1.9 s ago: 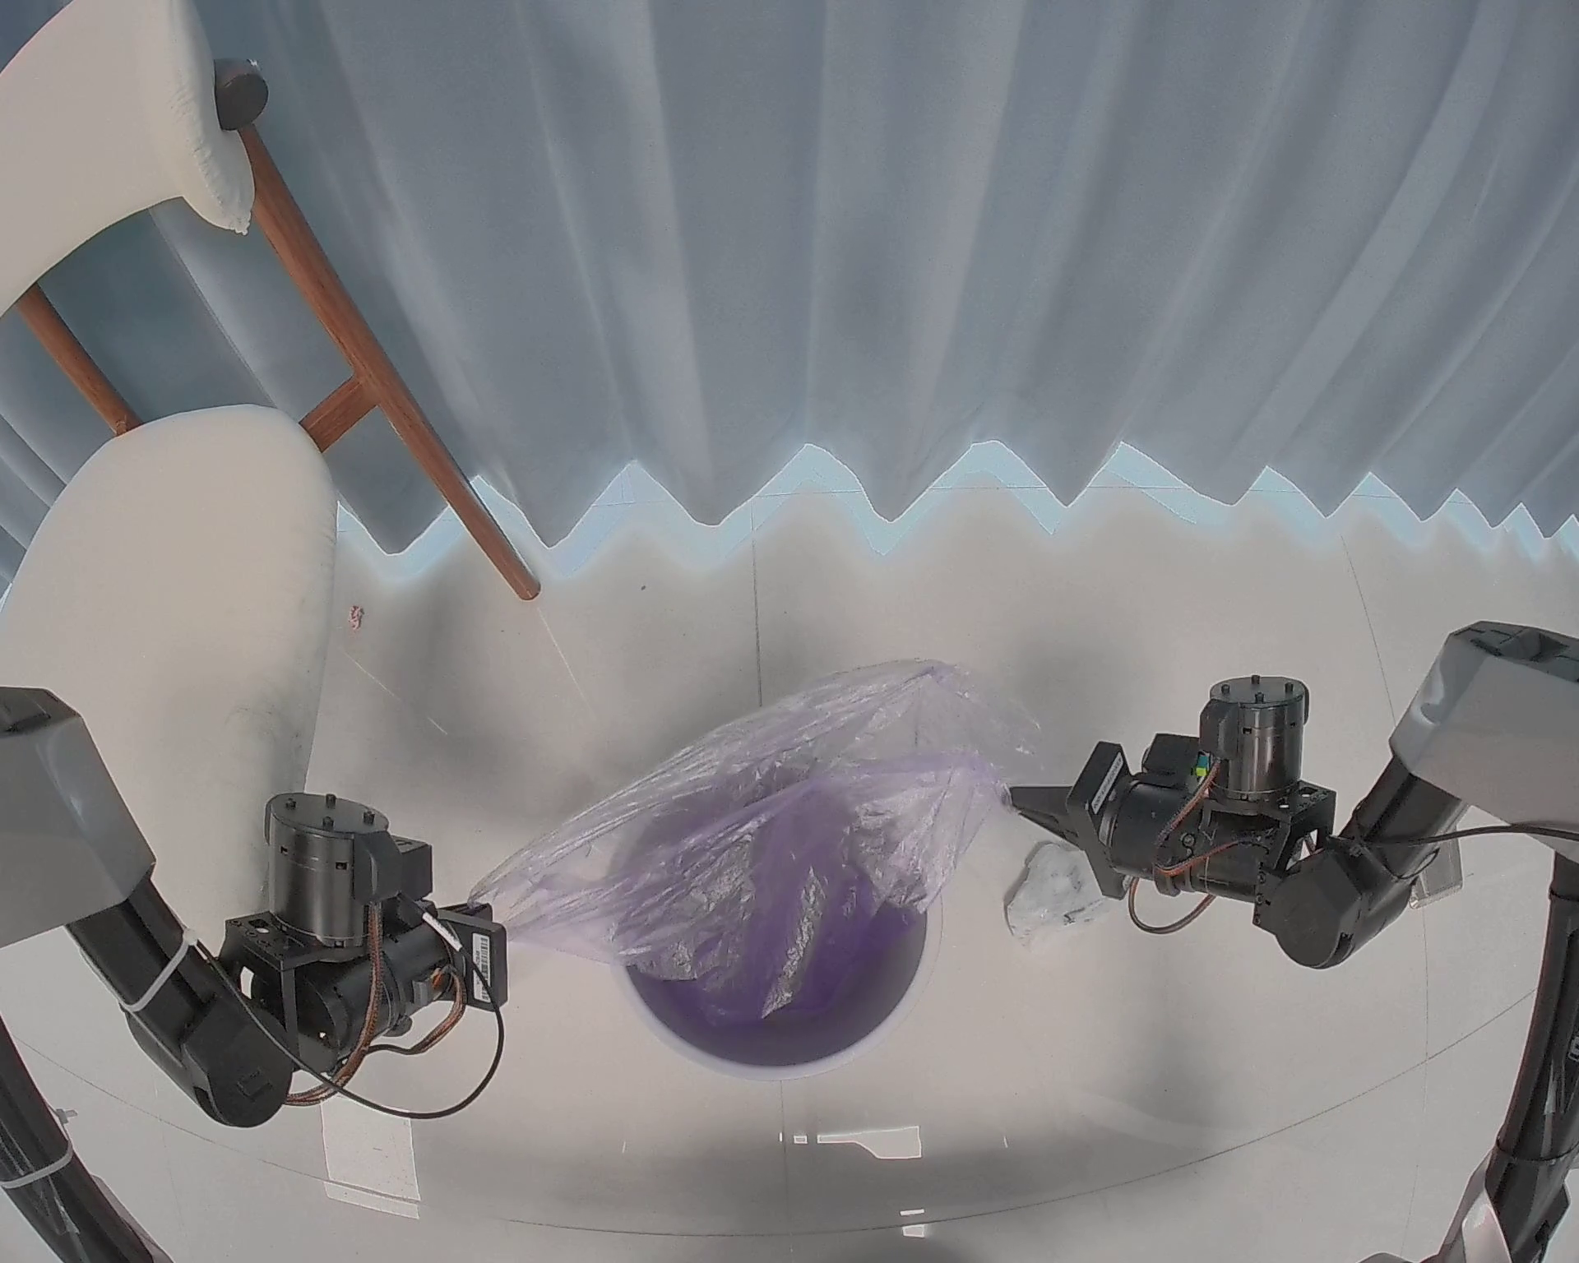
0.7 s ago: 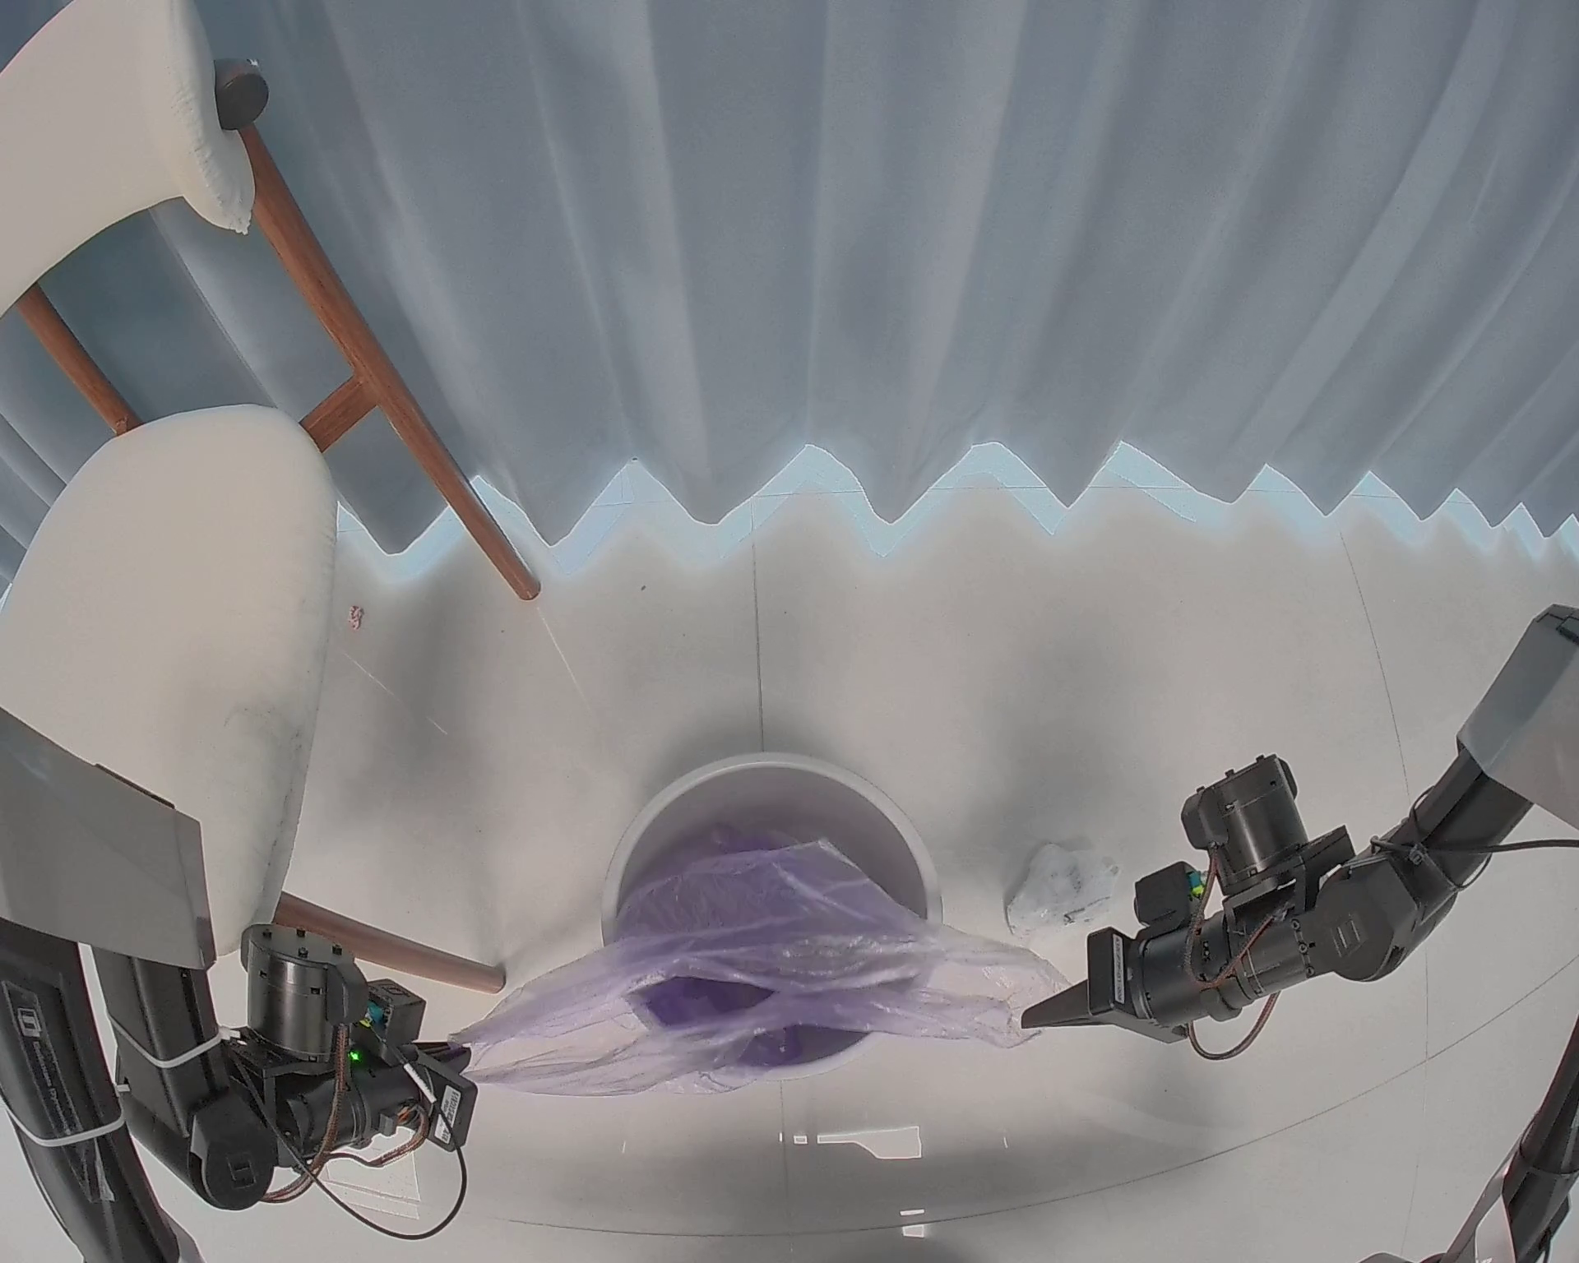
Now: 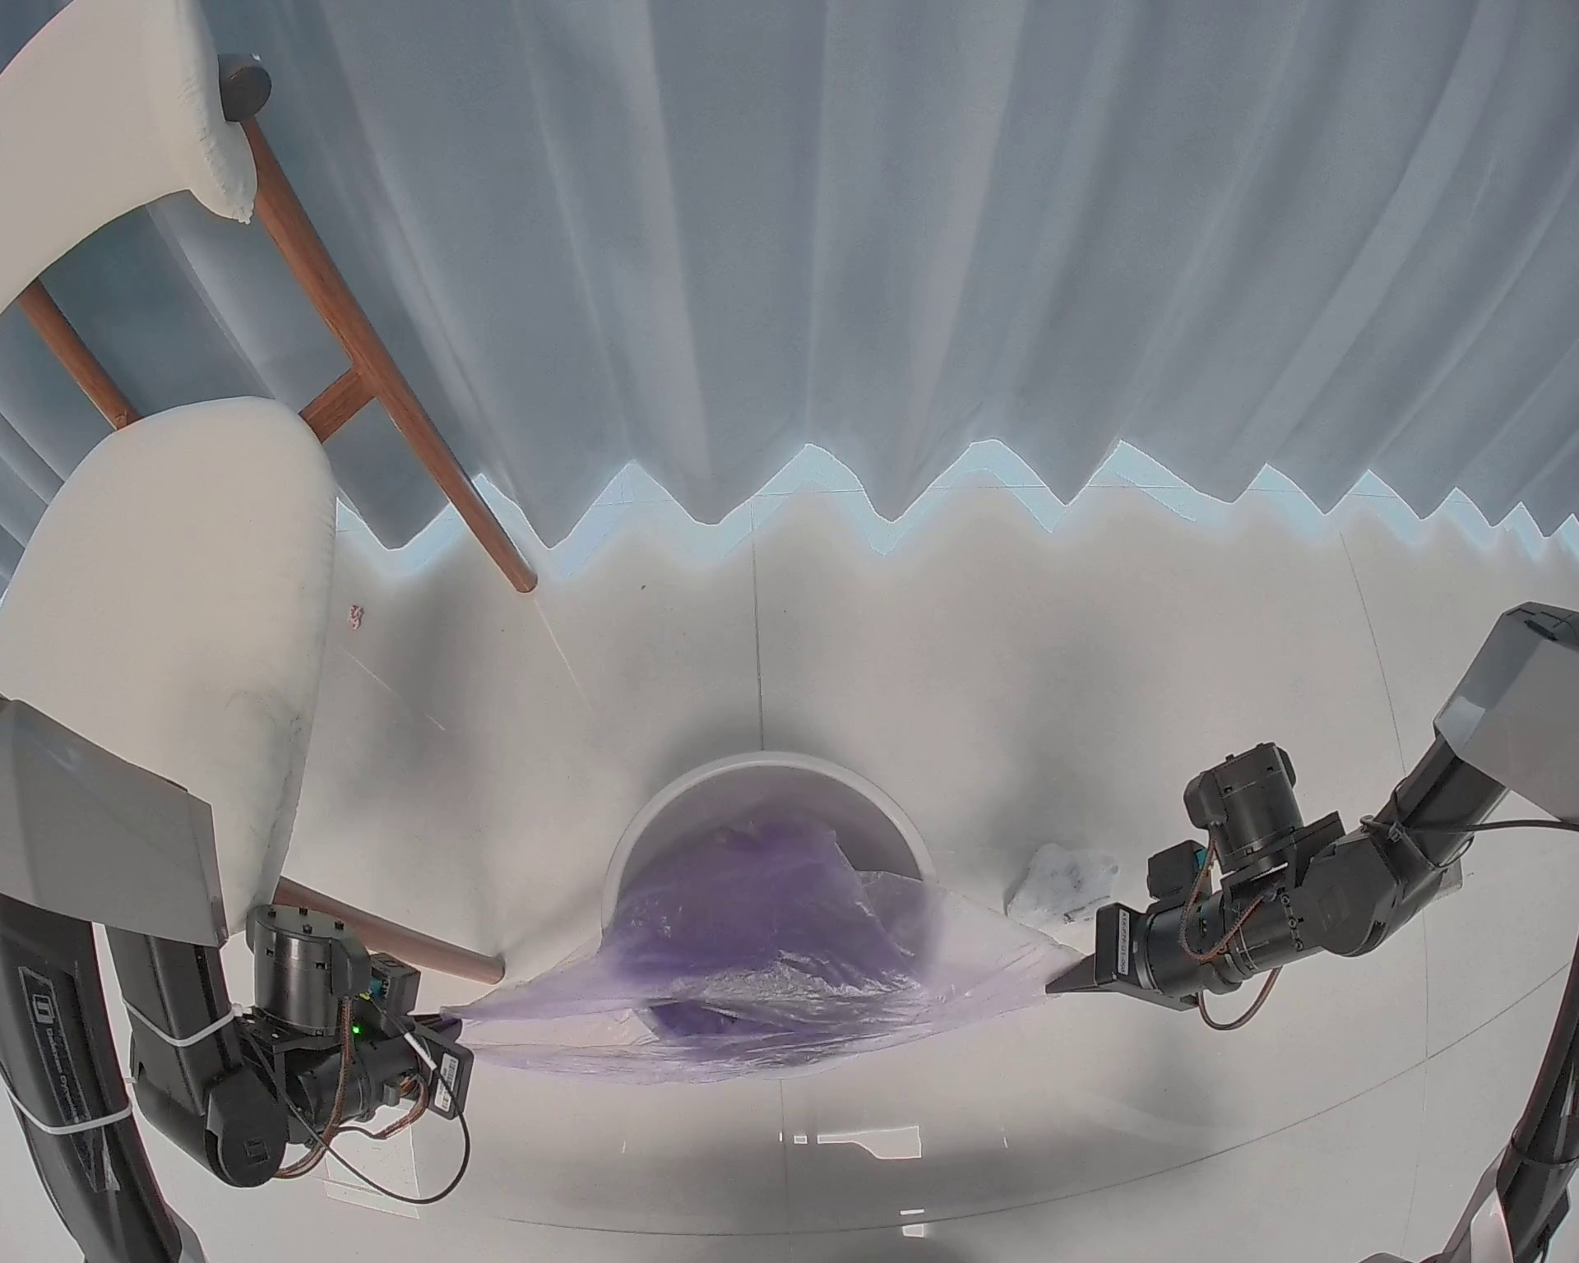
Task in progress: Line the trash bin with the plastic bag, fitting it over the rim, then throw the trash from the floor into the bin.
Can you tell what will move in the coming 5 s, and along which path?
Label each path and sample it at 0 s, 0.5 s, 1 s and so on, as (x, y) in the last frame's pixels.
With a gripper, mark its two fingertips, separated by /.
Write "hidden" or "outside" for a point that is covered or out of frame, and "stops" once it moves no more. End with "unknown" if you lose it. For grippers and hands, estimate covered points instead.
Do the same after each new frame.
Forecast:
purple plastic bag: (762, 957) (770, 965) (766, 955) (762, 946) (760, 941) (760, 940) (760, 940) (761, 938) (768, 927) (772, 920) (773, 937)
robot's left gripper: (449, 1025)/(455, 1027) (457, 1064)/(462, 1067) (471, 979)/(476, 981) (475, 962)/(481, 964) (448, 957)/(525, 993) (463, 931)/(589, 991) (645, 1010)/(768, 1038) (697, 981)/(807, 977) (700, 910)/(802, 887) (667, 777)/(760, 735) (652, 834)/(746, 804)
robot's right gripper: (1051, 993)/(1056, 995) (1059, 1023)/(1064, 1024) (1042, 945)/(1046, 946) (1014, 934)/(1071, 950) (967, 982)/(1061, 991) (936, 933)/(1028, 952) (851, 971)/(946, 1012) (808, 952)/(894, 1005) (841, 751)/(891, 822) (849, 751)/(897, 819) (845, 768)/(895, 831)

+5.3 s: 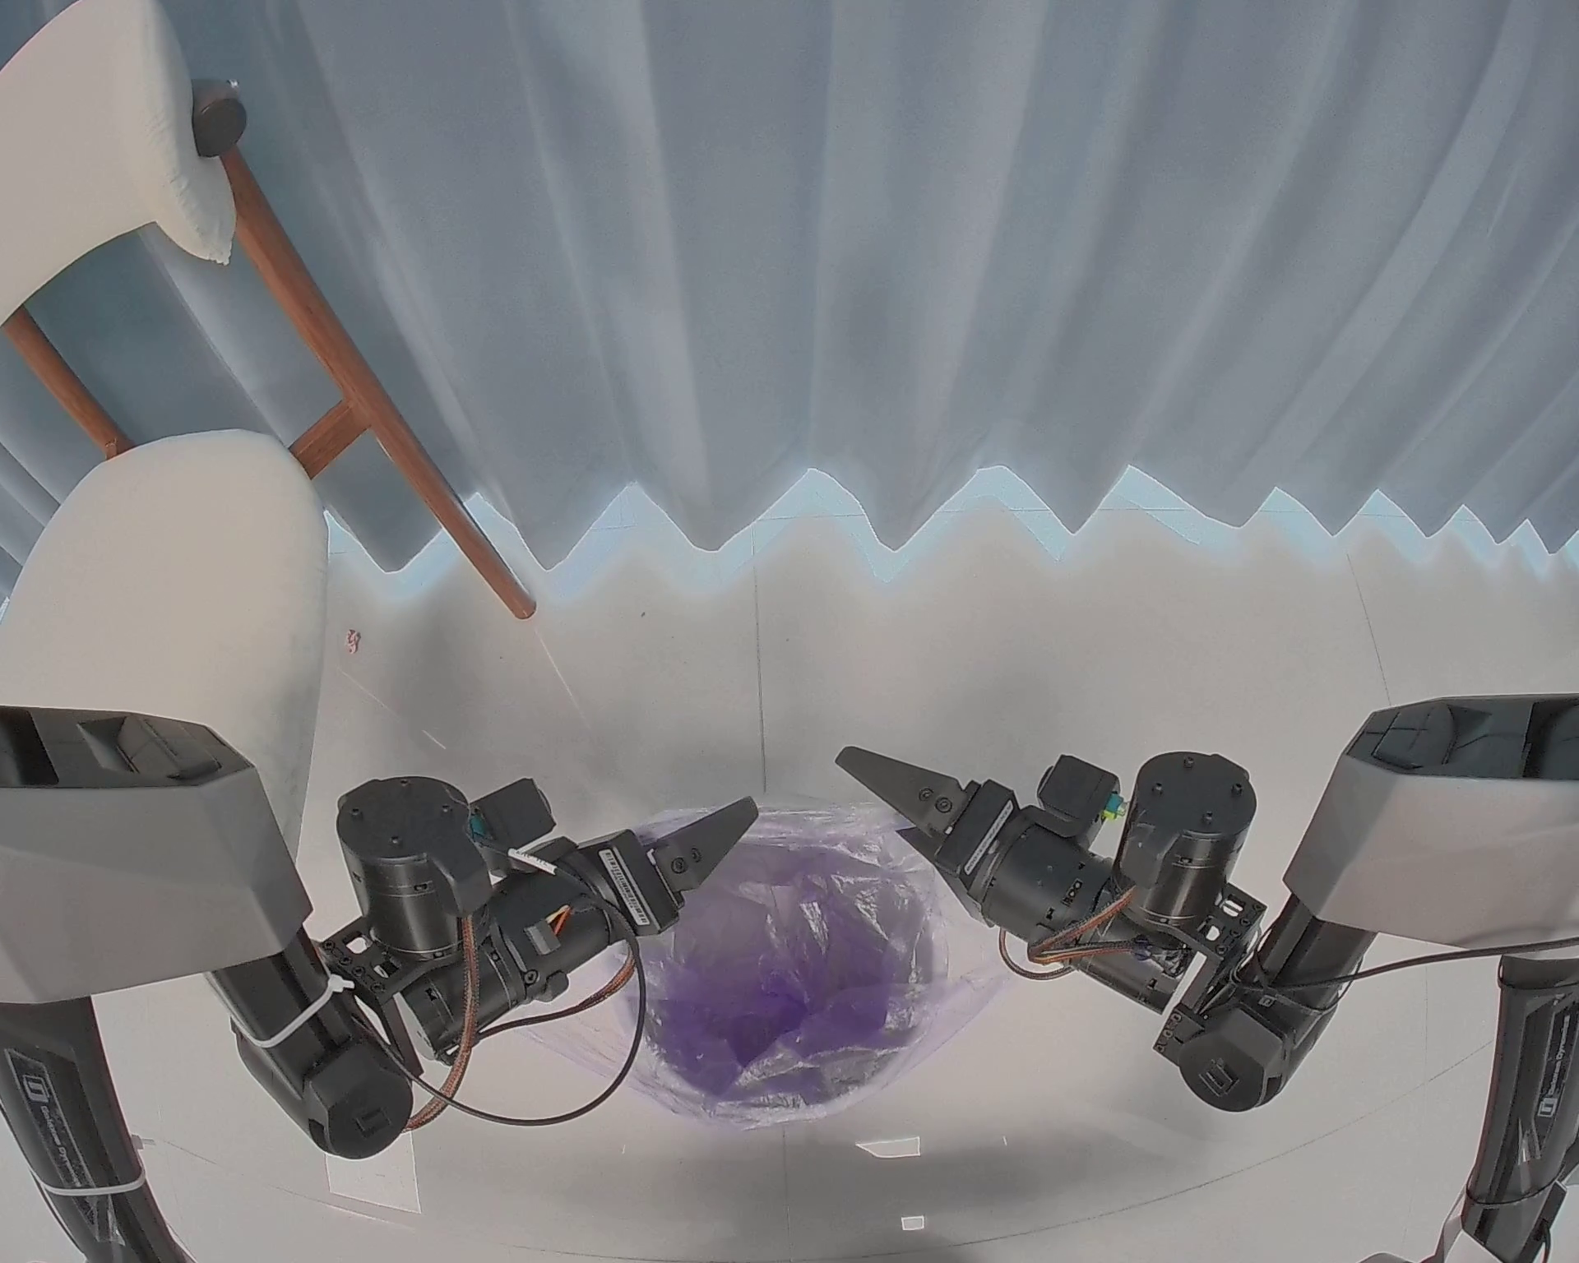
purple plastic bag: (775, 962) (787, 1004) (787, 1007) (787, 1011) (787, 1011) (787, 1011) (787, 1011) (788, 1014) (789, 1019) (792, 1028) (794, 1037)
round white trash bin: (775, 957) (780, 1034) (780, 1034) (780, 1034) (780, 1034) (780, 1034) (780, 1034) (780, 1034) (780, 1034) (782, 1040) (784, 1047)
robot's left gripper: (651, 836)/(747, 808) (653, 799)/(755, 772) (638, 837)/(739, 814) (627, 854)/(725, 830) (619, 846)/(716, 821) (631, 787)/(731, 756) (683, 868)/(779, 838) (665, 893)/(756, 863) (648, 909)/(736, 878) (644, 915)/(730, 884) (632, 921)/(718, 893)
robot's right gripper: (844, 770)/(895, 832) (861, 765)/(917, 817) (880, 775)/(933, 827) (869, 813)/(920, 866) (865, 827)/(915, 880) (859, 833)/(911, 885) stops

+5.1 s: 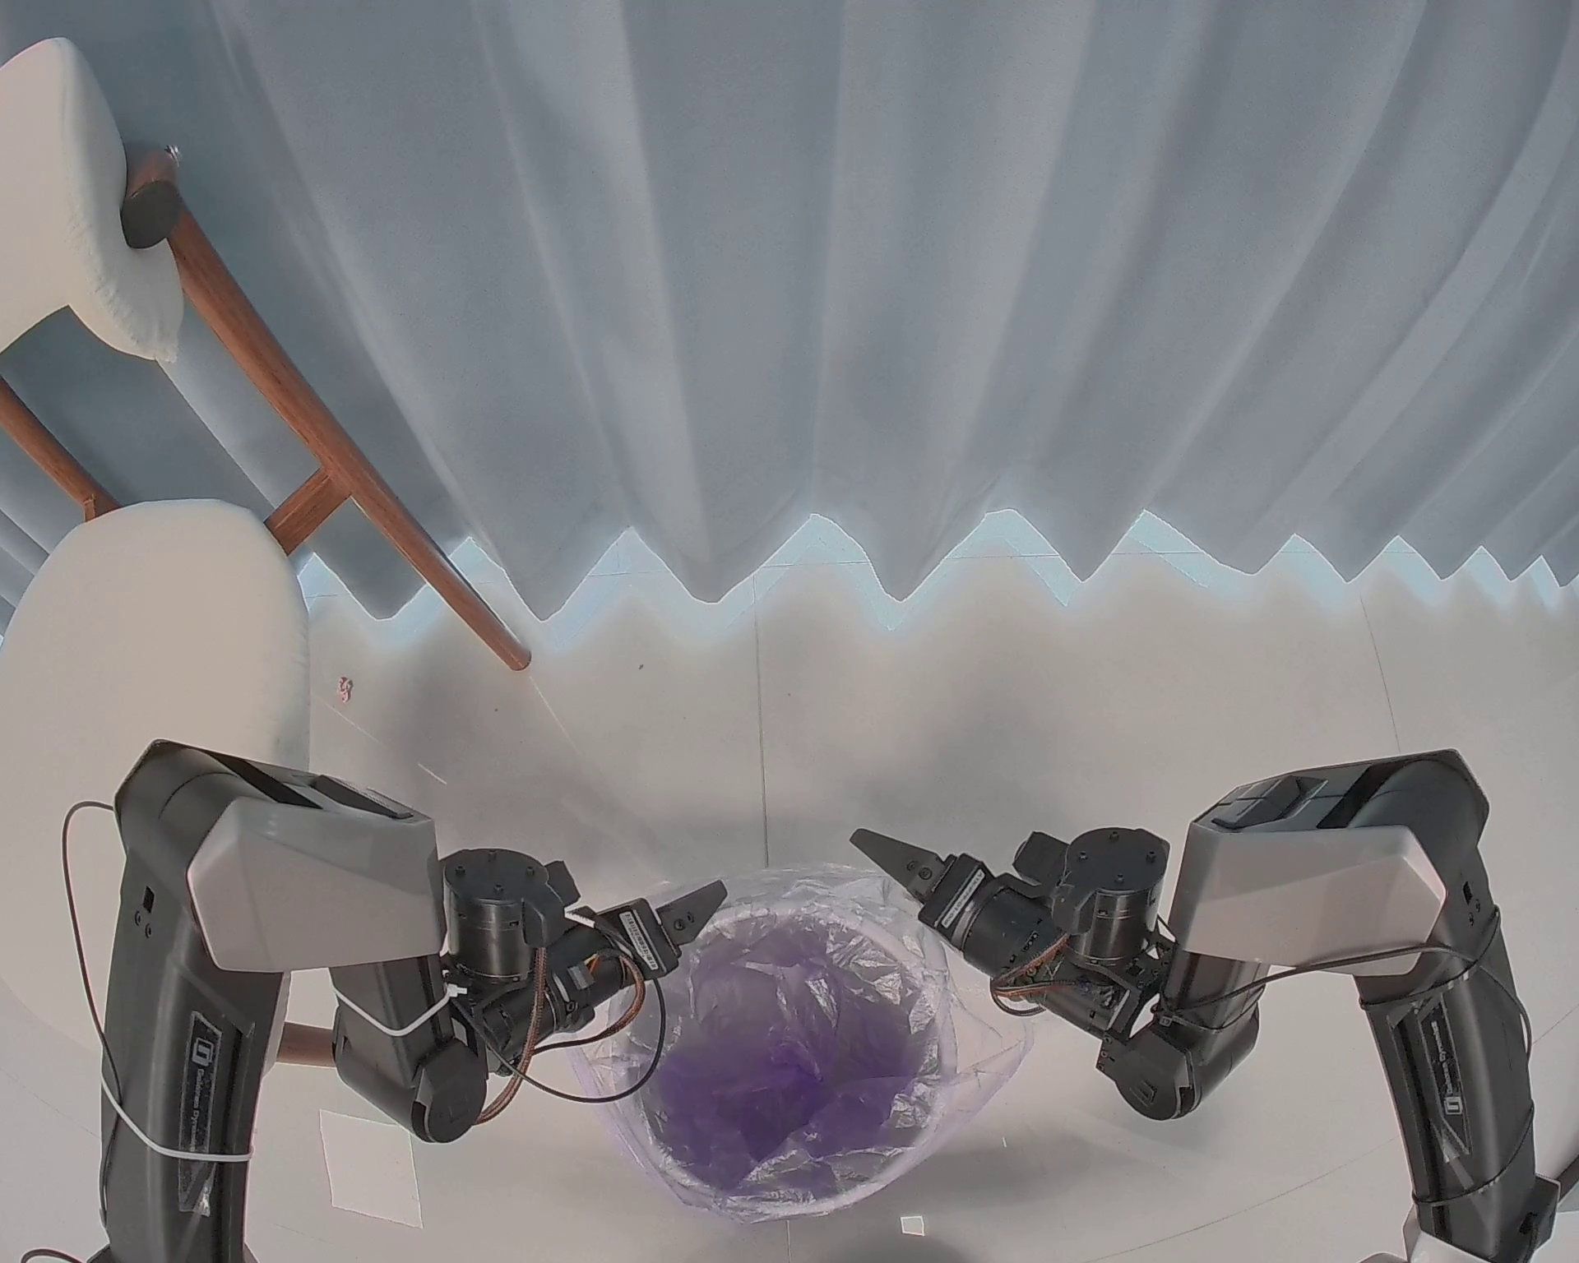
purple plastic bag: (794, 1039) (793, 1034) (792, 1031) (791, 1010) (785, 913) (780, 805) (780, 775) (780, 772) (780, 776) stops
round white trash bin: (785, 1048) (785, 1048) (785, 1048) (784, 1030) (778, 929) (775, 820) (775, 791) stops
robot's left gripper: (631, 920)/(718, 892) (616, 857)/(710, 832) (635, 844)/(742, 838) (634, 798)/(738, 787) (630, 823)/(735, 816) (607, 817)/(719, 812) (573, 862)/(686, 863) (550, 852)/(651, 845) (599, 866)/(611, 865) (596, 873)/(601, 873) (593, 891)/(598, 890)
robot's right gripper: (857, 846)/(911, 895) (858, 844)/(914, 895) (832, 807)/(889, 862) (872, 739)/(919, 803) (869, 742)/(917, 806) (873, 752)/(923, 813) (890, 782)/(952, 824) (890, 793)/(953, 832) (887, 799)/(951, 837) (885, 806)/(950, 844) (881, 818)/(947, 854)

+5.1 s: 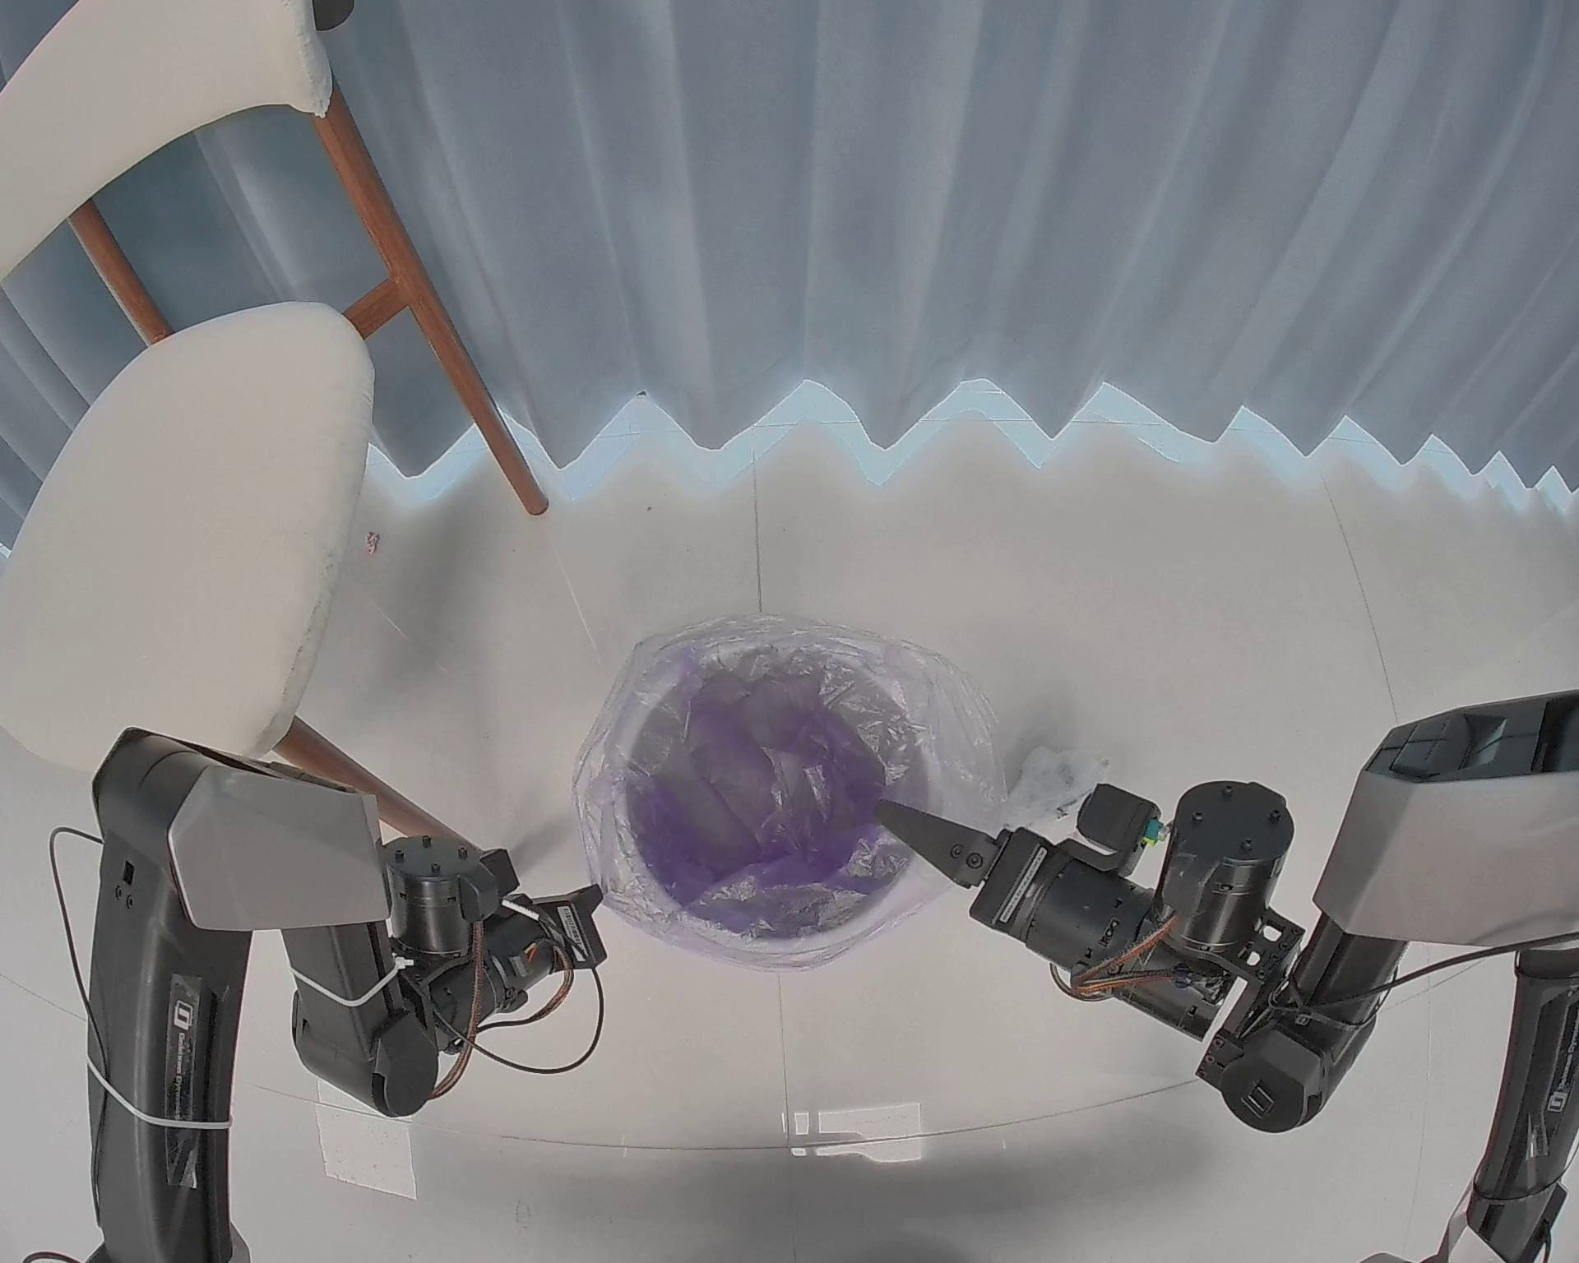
purple plastic bag: (782, 787) (783, 787) (784, 787) (785, 769) (787, 716) (787, 698) (787, 698) (789, 698) (789, 703) (789, 710) (788, 716)
round white trash bin: (775, 789) (775, 789) (775, 789) (775, 770) (777, 712) (780, 693) stops
robot's left gripper: (592, 895)/(597, 894) (579, 910)/(609, 907) (523, 875)/(630, 883) (516, 761)/(643, 808) (561, 681)/(701, 730) (590, 658)/(739, 708) (606, 674)/(758, 730) (611, 682)/(762, 739) (613, 689)/(763, 747) (620, 711)/(769, 771) (623, 718)/(771, 778)
robot's right gripper: (880, 821)/(947, 855) (879, 825)/(946, 859) (879, 831)/(946, 865) (925, 812)/(987, 852) (936, 809)/(1002, 847) (948, 747)/(1004, 794) (940, 685)/(981, 747) (937, 674)/(974, 738) (964, 753)/(967, 756) (968, 792)/(971, 794) (956, 807)/(974, 817)

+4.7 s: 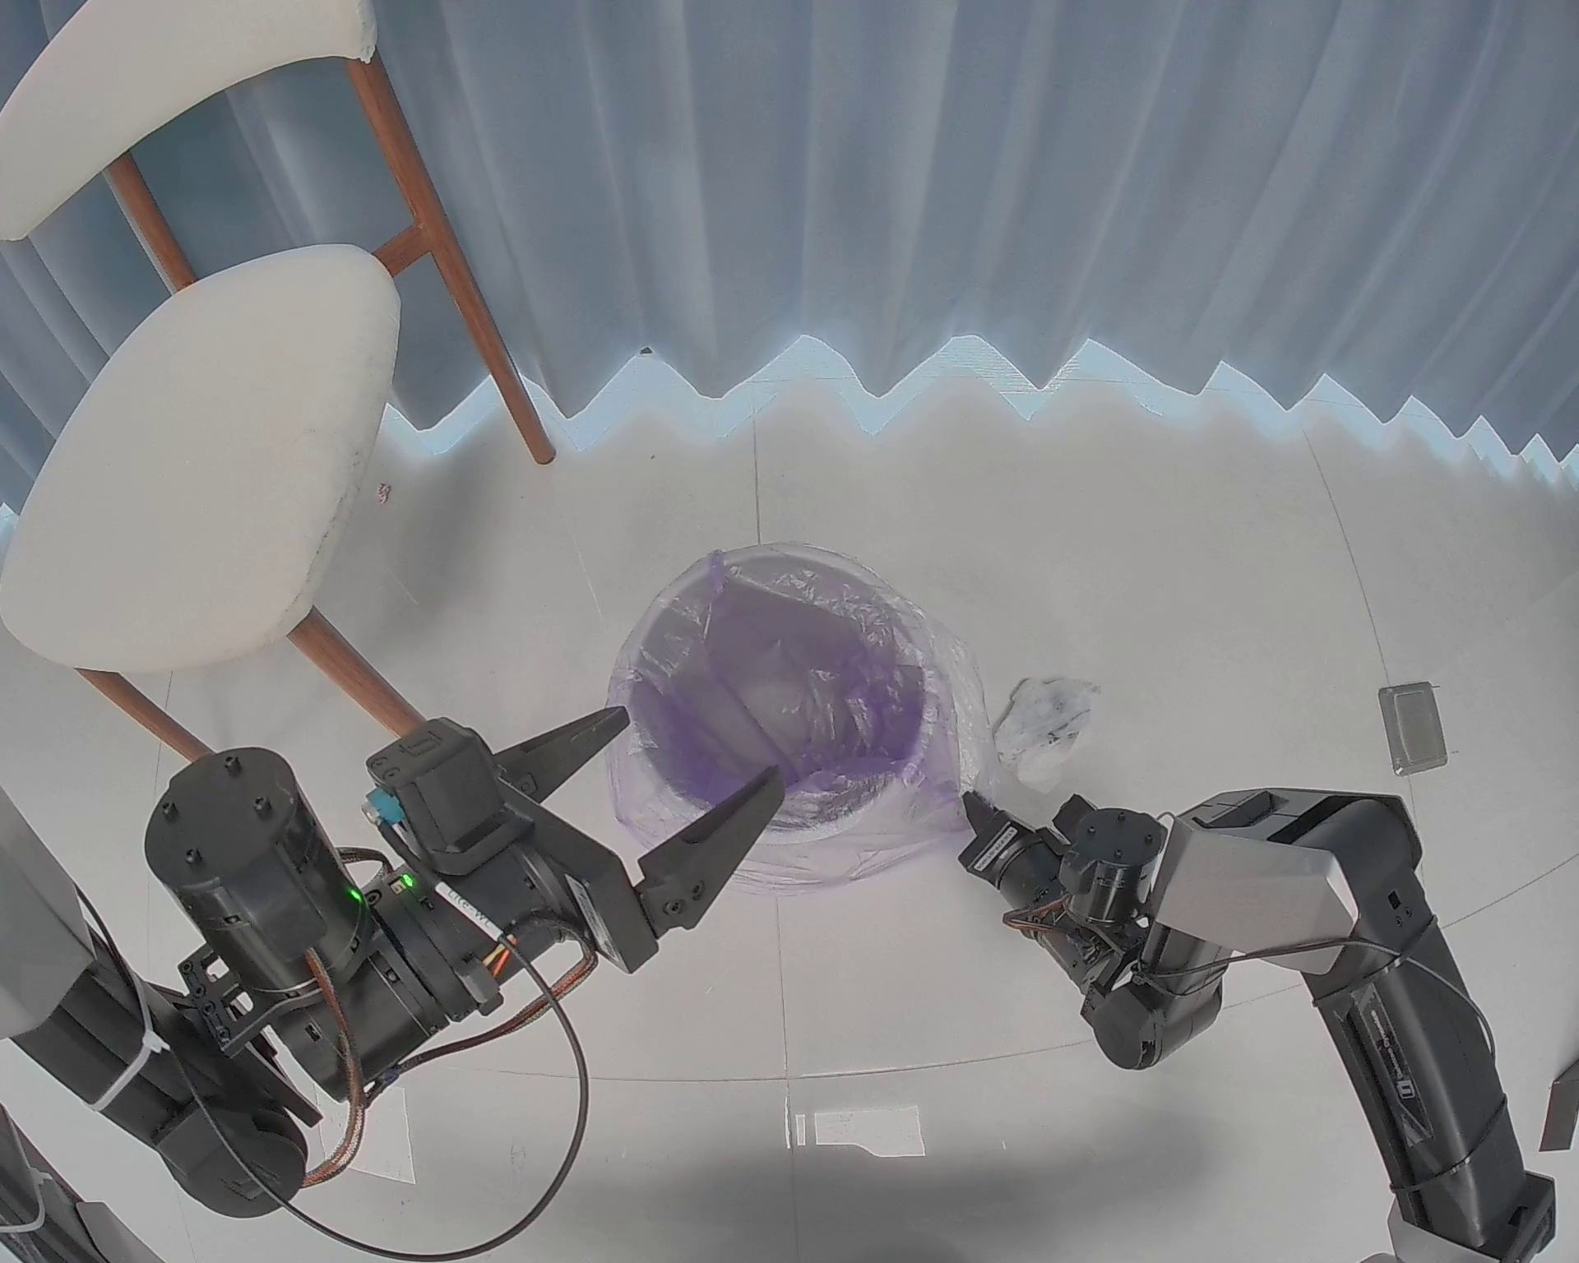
robot's left gripper: (623, 718)/(771, 778) (619, 726)/(766, 784) (613, 822)/(744, 853) (634, 935)/(742, 932) (637, 931)/(734, 917) (641, 897)/(735, 873) (638, 863)/(727, 833) (677, 842)/(686, 838) (674, 852)/(678, 850) (674, 891)/(679, 890) (663, 904)/(688, 896)
robot's right gripper: (965, 805)/(969, 806) (940, 788)/(997, 828) (948, 826)/(1004, 877) stops

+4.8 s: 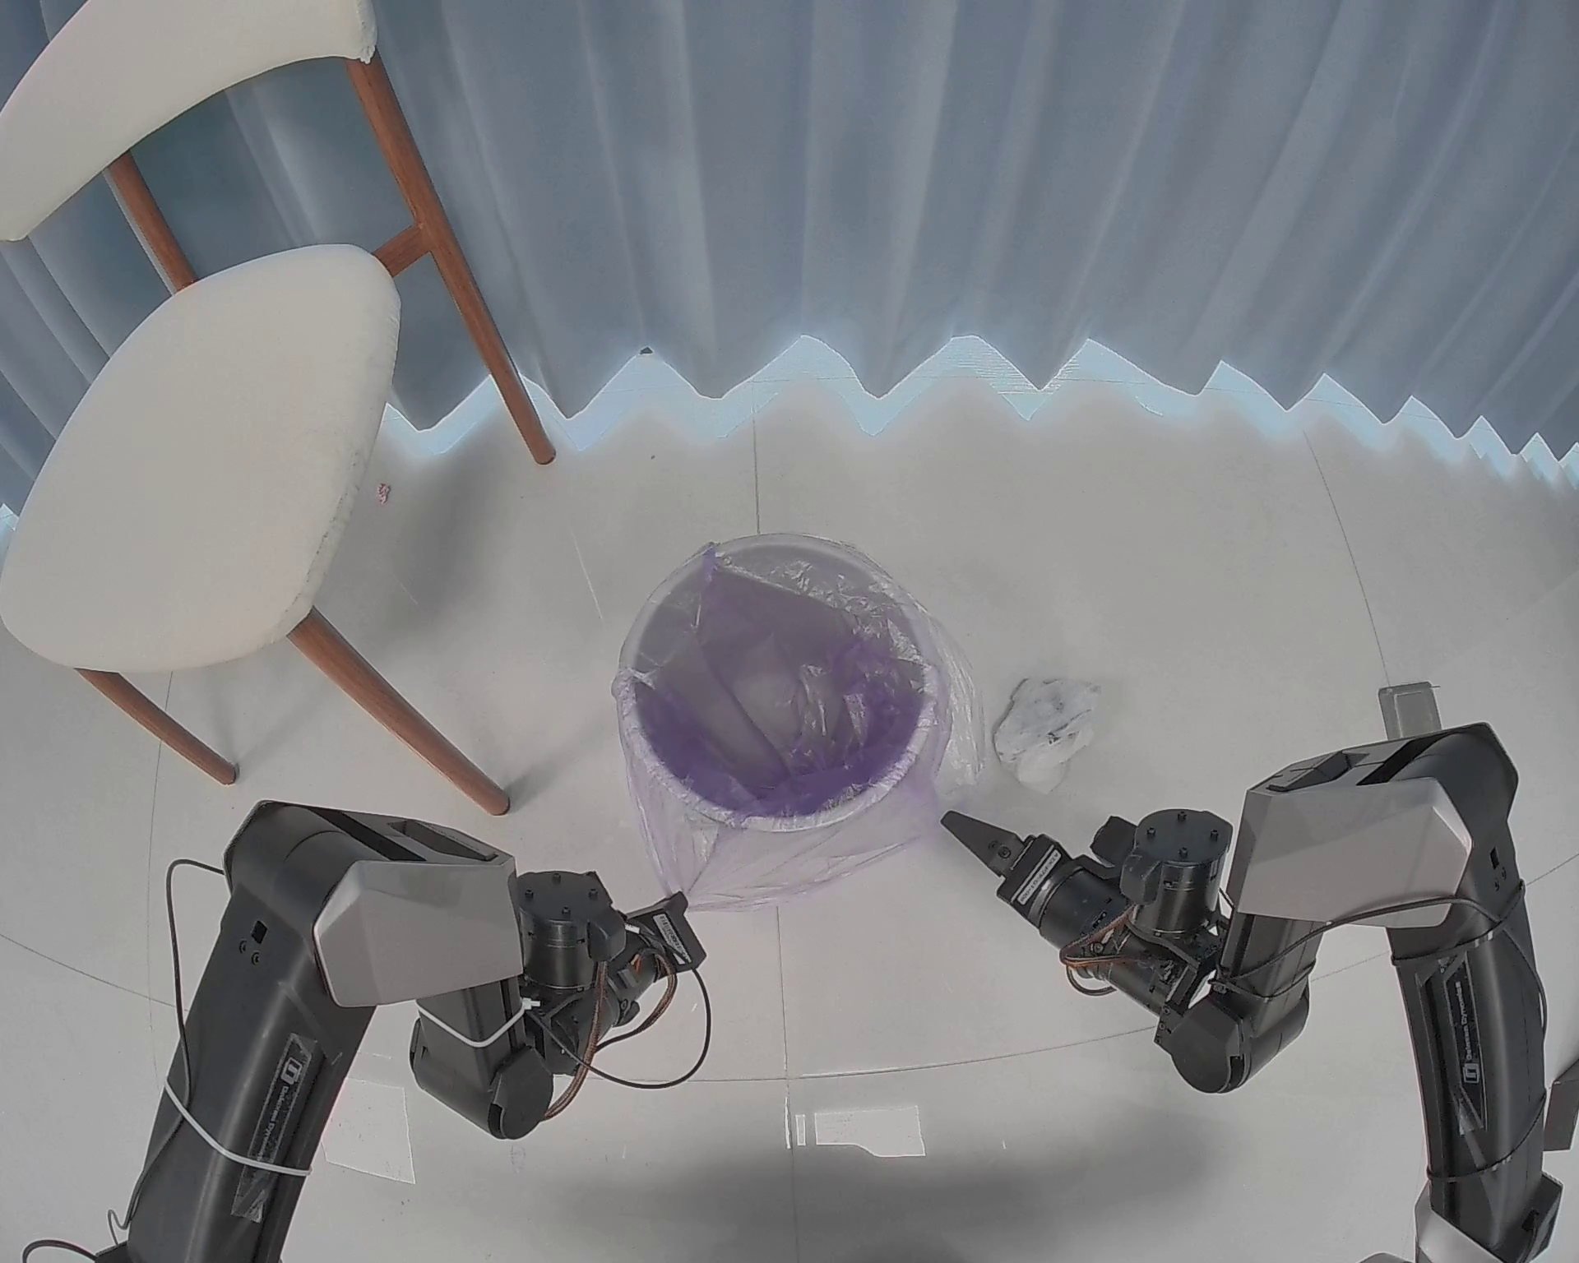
purple plastic bag: (787, 718) (787, 718) (787, 718) (787, 718) (787, 718) (787, 718) (787, 747) (786, 818) (788, 852) (795, 868) (805, 888)
round white trash bin: (780, 686) (780, 686) (780, 686) (780, 686) (780, 686) (780, 686) (780, 715) (780, 791) (784, 829) (796, 860) (811, 903)
robot's left gripper: (676, 901)/(680, 900) (633, 895)/(728, 865) (626, 768)/(748, 747) (526, 455)/(658, 422) (487, 396)/(566, 300) (491, 544)/(615, 555) (431, 545)/(558, 580) (425, 534)/(556, 576) (456, 573)/(591, 633) stops
robot's right gripper: (947, 829)/(1001, 878) (946, 832)/(1001, 882) (942, 847)/(1000, 892) (940, 856)/(999, 900) (925, 874)/(988, 910) (890, 826)/(942, 885) (876, 807)/(942, 881) (859, 822)/(952, 873) (841, 898)/(944, 921) (901, 908)/(915, 909) (939, 836)/(953, 832)

